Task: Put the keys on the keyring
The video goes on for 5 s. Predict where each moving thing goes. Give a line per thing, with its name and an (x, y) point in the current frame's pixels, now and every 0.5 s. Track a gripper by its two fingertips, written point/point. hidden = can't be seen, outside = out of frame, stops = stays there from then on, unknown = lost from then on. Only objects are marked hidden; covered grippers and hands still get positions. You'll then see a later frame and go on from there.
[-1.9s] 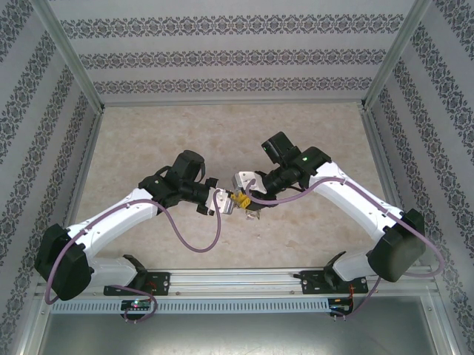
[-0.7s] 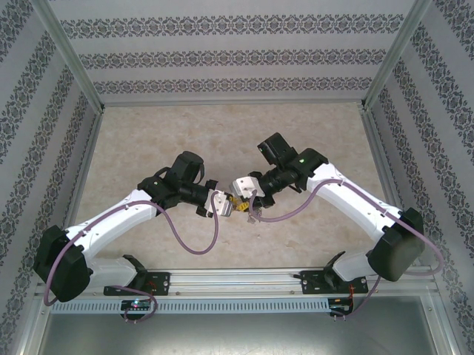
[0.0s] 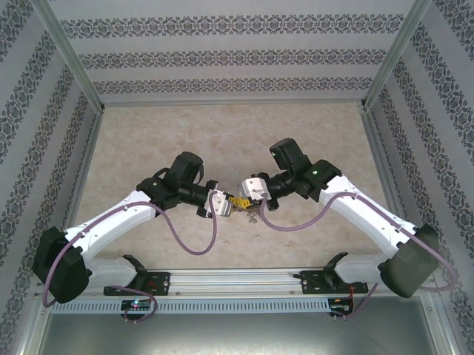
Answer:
large metal keyring with small rings: (244, 209) (241, 208) (241, 210) (241, 211) (241, 213) (243, 216) (245, 218) (245, 220) (245, 220) (246, 217) (245, 211)
key with red tag: (251, 219) (250, 222) (250, 222) (249, 222) (249, 224) (250, 226) (251, 229) (251, 231) (251, 231) (251, 228) (250, 222)
key with black head: (256, 219) (258, 220) (258, 220) (257, 220) (257, 221) (258, 224) (260, 228) (260, 230) (260, 231) (261, 227) (261, 220)
robot's left gripper: (237, 206)/(236, 208) (235, 207)/(234, 209) (233, 203)/(232, 205) (233, 207)/(232, 209) (234, 207)/(233, 209) (235, 209)/(234, 211) (236, 213)/(235, 215) (236, 214)/(235, 216) (235, 216)/(234, 218) (236, 212)/(235, 214) (235, 207)/(235, 209)
robot's right gripper: (239, 205)/(239, 204) (243, 212)/(241, 204) (238, 212)/(235, 204) (239, 216)/(236, 210) (238, 216)/(236, 212) (239, 217)/(236, 212) (241, 215)/(239, 211) (239, 222)/(235, 214) (237, 219)/(236, 219) (238, 214)/(238, 213) (242, 206)/(242, 205)

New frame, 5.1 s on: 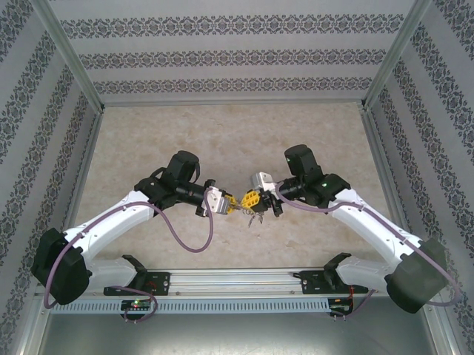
large metal keyring with small rings: (245, 209) (244, 214) (242, 219) (242, 217) (244, 209) (243, 207) (242, 201) (240, 179) (237, 165) (233, 163) (233, 161)
key with red tag: (250, 221) (249, 226) (247, 230) (248, 230) (253, 221) (252, 218) (250, 216) (247, 201) (245, 191) hidden hidden
key with black head: (261, 219) (258, 225) (256, 231) (257, 231) (262, 223) hidden hidden (255, 202) hidden hidden hidden
robot's left gripper: (236, 206)/(235, 208) (234, 211)/(233, 213) (233, 215)/(232, 217) (233, 214)/(232, 216) (236, 207)/(236, 209) (235, 205)/(235, 207) (234, 204)/(234, 206) (229, 173)/(229, 204) (214, 154)/(230, 170) (234, 160)/(238, 161) (227, 164)/(234, 163)
robot's right gripper: (243, 205)/(243, 204) (249, 207)/(248, 198) (242, 218)/(238, 207) (240, 222)/(237, 211) (242, 213)/(241, 201) (245, 212)/(244, 204) (244, 207)/(245, 206) (246, 189)/(246, 189) (250, 170)/(251, 170) (240, 176)/(241, 175) (238, 174)/(239, 174)

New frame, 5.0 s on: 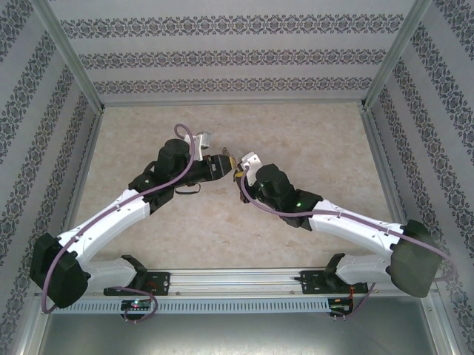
large metal keyring with small rings: (233, 161) (231, 160) (232, 161) (232, 161) (231, 163) (232, 169) (236, 176) (244, 184) (244, 193) stops
key with red tag: hidden hidden hidden hidden hidden (241, 200) (230, 203) (238, 210) (241, 212) (244, 221) (237, 213)
key with black head: hidden hidden hidden hidden hidden (247, 204) (234, 208) (238, 216) (240, 217) (233, 221) (227, 214)
robot's left gripper: (227, 164)/(234, 163) (230, 168)/(235, 167) (232, 166)/(238, 165) (231, 166)/(238, 165) (233, 167)/(233, 167) (232, 171)/(232, 171) (236, 172)/(236, 172) (241, 179)/(241, 180) (244, 183)/(244, 183) (244, 187)/(244, 187) (239, 172)/(242, 182)
robot's right gripper: (238, 174)/(239, 174) (237, 173)/(237, 173) (237, 174)/(237, 174) (236, 174)/(236, 173) (235, 175)/(235, 174) (233, 178)/(236, 176) (242, 180)/(247, 173) (247, 182)/(249, 174) (248, 188)/(248, 178) (247, 185)/(247, 184) (249, 178)/(249, 178)

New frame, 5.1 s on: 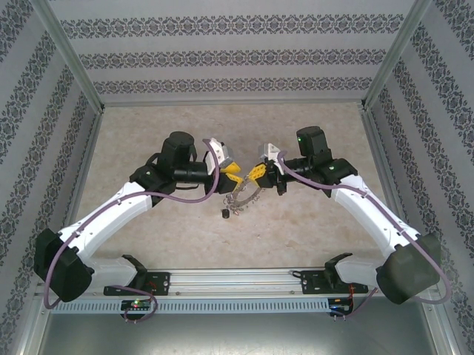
key with red tag: (236, 212) (237, 216) (239, 221) (241, 226) (234, 215) (233, 214) (232, 212) (232, 216) (232, 219) (229, 208) (230, 209)
robot's left gripper: (240, 171)/(242, 181) (249, 175)/(250, 178) (247, 173)/(248, 178) (238, 167)/(238, 178) (243, 175)/(243, 180) (242, 180)/(242, 180) (239, 184)/(239, 184) (239, 185)/(239, 185) (239, 185)/(239, 185) (243, 177)/(243, 180) (244, 174)/(244, 174)
robot's right gripper: (249, 178)/(249, 178) (249, 171)/(249, 171) (248, 170)/(248, 170) (248, 179)/(248, 178) (245, 177)/(245, 177) (244, 179)/(244, 178) (246, 186)/(246, 181) (244, 188)/(244, 181) (242, 184)/(242, 184) (246, 173)/(246, 172) (248, 168)/(248, 167)

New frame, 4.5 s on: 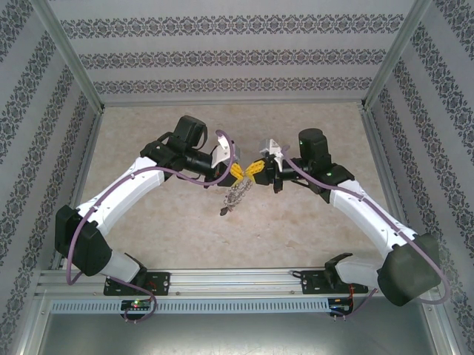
key with red tag: (229, 208) (230, 209) (232, 210) (235, 213) (242, 214) (241, 214) (234, 204) (226, 202) (228, 205) (229, 208) (231, 211)
key with black head: (224, 211) (226, 212) (229, 214) (237, 218) (242, 219) (238, 218) (230, 209) (214, 201) (218, 203) (222, 204) (225, 206)
robot's right gripper: (246, 173)/(246, 173) (248, 168)/(248, 167) (248, 176)/(249, 171) (244, 184)/(244, 178) (247, 183)/(247, 174) (245, 184)/(245, 176) (244, 180)/(244, 180) (243, 174)/(243, 174) (239, 171)/(240, 171) (241, 171)/(242, 170) (239, 175)/(239, 174)

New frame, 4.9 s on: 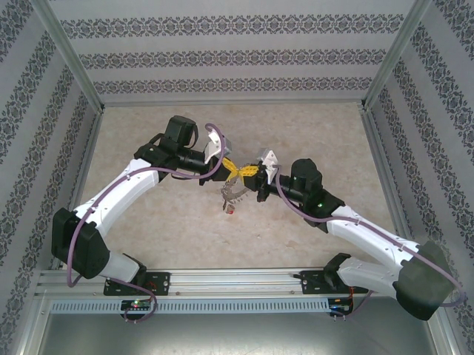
key with red tag: (230, 210) (232, 213) (233, 215) (228, 216) (228, 223) (235, 223) (232, 201) (242, 203) (258, 213) stops
key with black head: (225, 206) (225, 210) (225, 214) (219, 215) (222, 220) (232, 219) (230, 194) (238, 179) (240, 182) (239, 187) (238, 194)
robot's left gripper: (237, 173)/(237, 173) (235, 181)/(235, 181) (234, 184)/(234, 184) (235, 185)/(235, 185) (233, 184)/(233, 184) (235, 178)/(234, 183) (236, 177)/(236, 184) (235, 173)/(236, 182) (232, 173)/(236, 183) (232, 171)/(236, 182) (234, 169)/(238, 181)
robot's right gripper: (239, 173)/(240, 172) (240, 185)/(240, 179) (240, 187)/(240, 179) (237, 189)/(237, 181) (235, 184)/(235, 183) (238, 177)/(238, 177) (243, 175)/(243, 175) (245, 171)/(246, 170) (245, 171)/(245, 171) (240, 173)/(240, 173) (237, 172)/(237, 172)

